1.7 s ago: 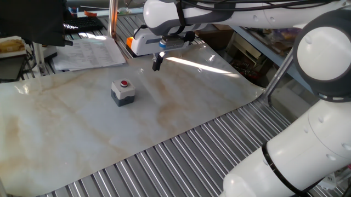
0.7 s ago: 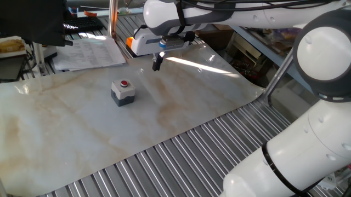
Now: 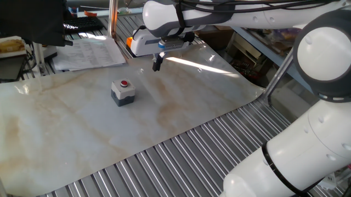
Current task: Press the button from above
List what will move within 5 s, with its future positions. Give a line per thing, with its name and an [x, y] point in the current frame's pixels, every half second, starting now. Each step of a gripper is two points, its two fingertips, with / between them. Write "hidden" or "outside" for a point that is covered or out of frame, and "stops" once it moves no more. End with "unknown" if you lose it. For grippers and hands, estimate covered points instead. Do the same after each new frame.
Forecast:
robot gripper: [154, 71]/[157, 71] [152, 71]/[155, 71] [149, 72]/[153, 71] [144, 72]/[148, 71] [140, 70]/[143, 69] [137, 70]/[140, 70] [136, 70]/[139, 70] [135, 71]/[138, 70] [133, 71]/[140, 70] [128, 72]/[145, 70] [125, 72]/[148, 69]

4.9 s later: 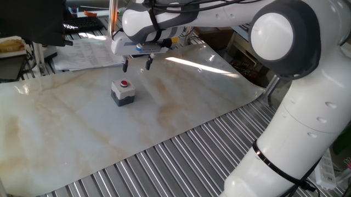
robot gripper: [124, 72]/[148, 70] [125, 72]/[148, 69] [126, 73]/[148, 69] [126, 73]/[148, 69] [125, 74]/[147, 70] [124, 75]/[146, 71] [124, 76]/[146, 72] [125, 77]/[146, 73] [125, 78]/[146, 74] [124, 79]/[145, 76] [124, 81]/[145, 77]

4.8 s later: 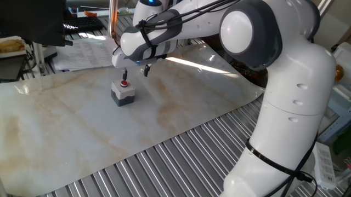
robot gripper: [124, 80]/[145, 77] [124, 82]/[145, 78] [123, 83]/[145, 78] [124, 83]/[145, 79] [124, 84]/[145, 79] [124, 84]/[145, 79] [124, 84]/[145, 80] [123, 84]/[145, 80] [125, 81]/[147, 78] [128, 77]/[150, 74] [129, 75]/[152, 71]

